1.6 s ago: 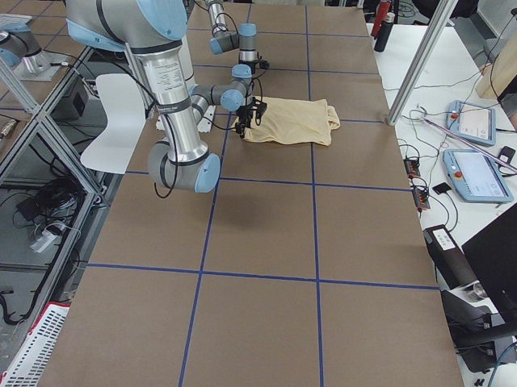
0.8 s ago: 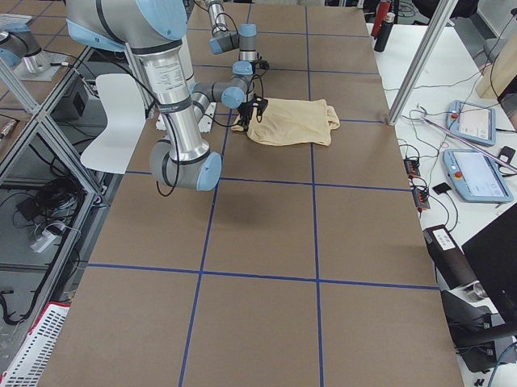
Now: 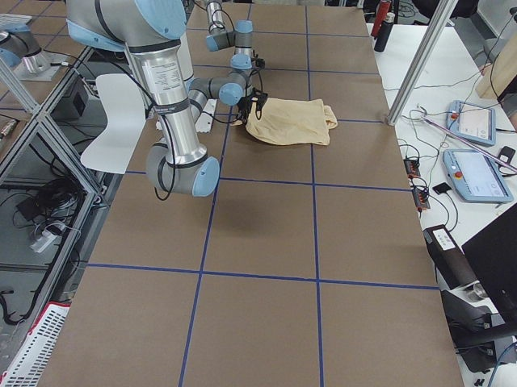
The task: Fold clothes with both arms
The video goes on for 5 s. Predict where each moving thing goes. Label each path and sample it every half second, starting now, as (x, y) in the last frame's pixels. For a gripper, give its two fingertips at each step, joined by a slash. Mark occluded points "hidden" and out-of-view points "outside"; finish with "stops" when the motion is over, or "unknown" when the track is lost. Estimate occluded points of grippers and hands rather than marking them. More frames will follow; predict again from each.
pale yellow shirt: (288, 121) (279, 121) (271, 121) (279, 119) (287, 117) (290, 117) stops
robot's left gripper: (242, 100)/(242, 100) (223, 99)/(223, 100) (226, 92)/(226, 92) (256, 82)/(256, 82) (290, 85)/(291, 85) (296, 90)/(296, 90) (296, 91)/(296, 91) (295, 91)/(296, 91) (299, 79)/(305, 82) (301, 67)/(307, 71) (300, 63)/(306, 68)
robot's right gripper: (246, 124)/(245, 125) (230, 124)/(230, 125) (239, 119)/(239, 120) (273, 109)/(272, 109) (302, 107)/(301, 108) (309, 116)/(309, 117) (311, 117)/(310, 118) (312, 113)/(310, 117) (318, 104)/(314, 118) (299, 101)/(296, 115) (288, 110)/(289, 122)

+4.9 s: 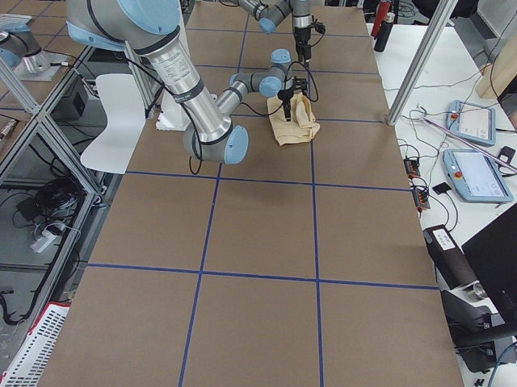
robot's left gripper: (300, 63)/(306, 68) (300, 63)/(306, 68) (300, 63)/(306, 68) (303, 60)/(308, 65) (306, 45)/(309, 50) (312, 19)/(313, 25) outside/(315, 3) outside outside outside outside
robot's right gripper: (288, 108)/(289, 121) (296, 110)/(298, 122) (313, 105)/(316, 117) (321, 101)/(324, 114) (324, 103)/(328, 116) (330, 127)/(336, 142) (326, 171)/(337, 190) (312, 212)/(325, 234) (303, 240)/(314, 265) (299, 251)/(308, 277) (294, 249)/(302, 277)

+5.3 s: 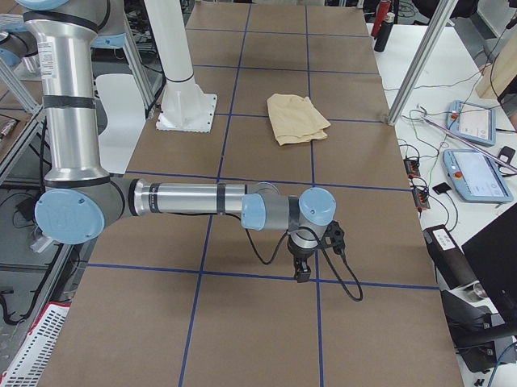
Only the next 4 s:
robot's right gripper: (291, 249)/(297, 277) (285, 253)/(286, 282) (287, 250)/(286, 280) (286, 246)/(285, 276) (282, 244)/(282, 273) stops

